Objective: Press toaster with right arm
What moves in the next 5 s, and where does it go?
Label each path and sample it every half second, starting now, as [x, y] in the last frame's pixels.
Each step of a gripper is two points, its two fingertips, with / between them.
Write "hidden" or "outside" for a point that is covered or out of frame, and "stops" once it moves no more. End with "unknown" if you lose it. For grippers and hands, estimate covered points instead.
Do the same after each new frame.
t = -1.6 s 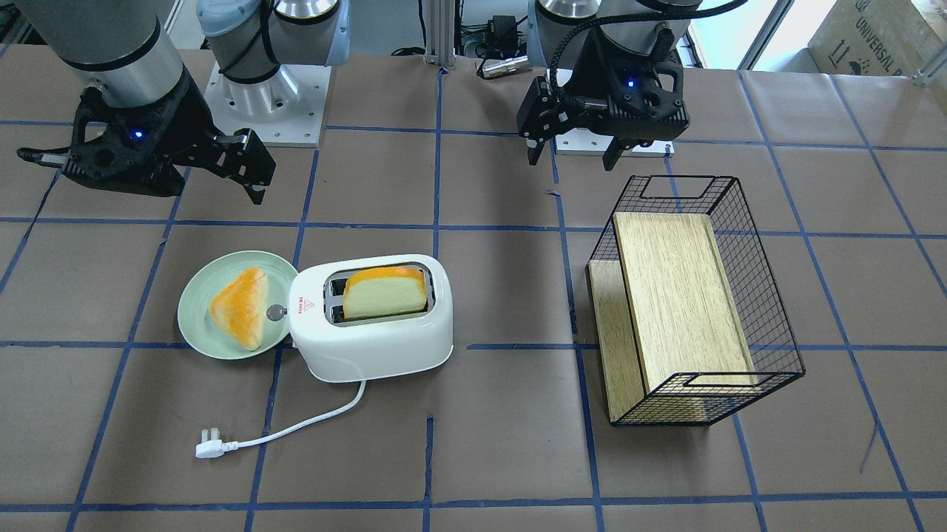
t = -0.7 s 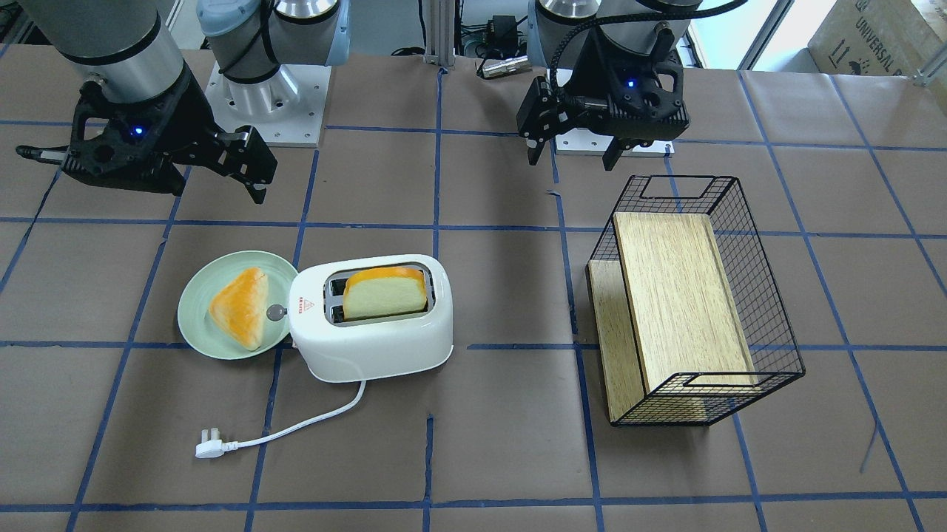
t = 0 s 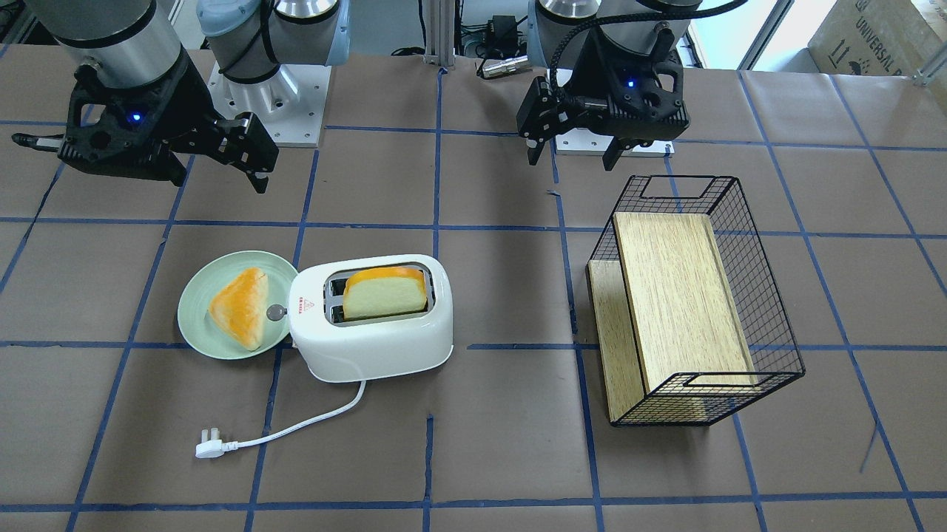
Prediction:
left gripper: [260, 192]/[179, 183] [260, 195]/[178, 188] [260, 198]/[176, 193] [260, 206]/[175, 205] [260, 216]/[174, 217] [259, 225]/[180, 231] [255, 232]/[194, 246] [251, 239]/[209, 260] [248, 251]/[220, 276] [247, 269]/[228, 295] [246, 286]/[235, 313]

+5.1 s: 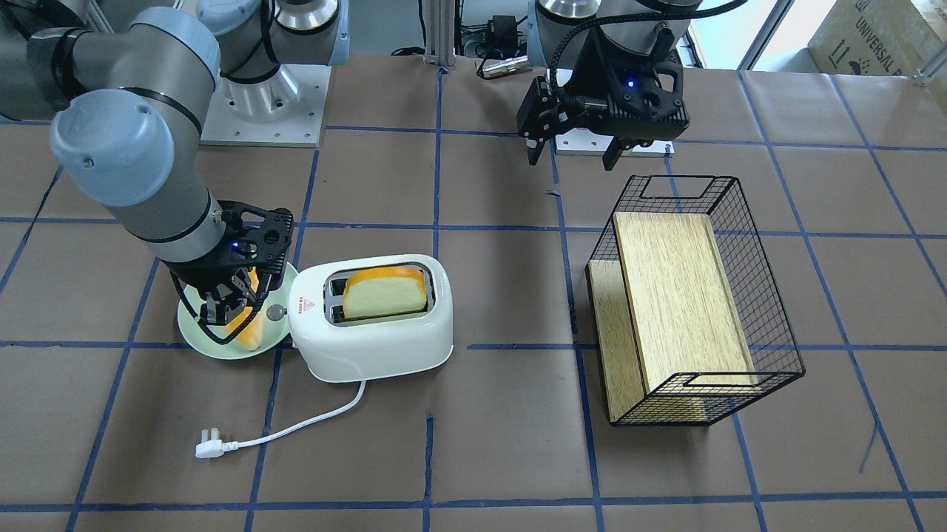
bread slice with orange crust: [385, 293] [385, 293] [385, 294] [386, 303] [385, 307] [384, 311] [383, 314] [384, 303] stops
left gripper: [246, 290]/[237, 316] [255, 294]/[247, 322] [264, 300]/[257, 327] [271, 308]/[263, 334] [273, 311]/[266, 337] [276, 314]/[269, 339] [277, 315]/[270, 341] [268, 306]/[261, 333] [261, 292]/[249, 318] [258, 274]/[232, 294] [261, 259]/[200, 271]

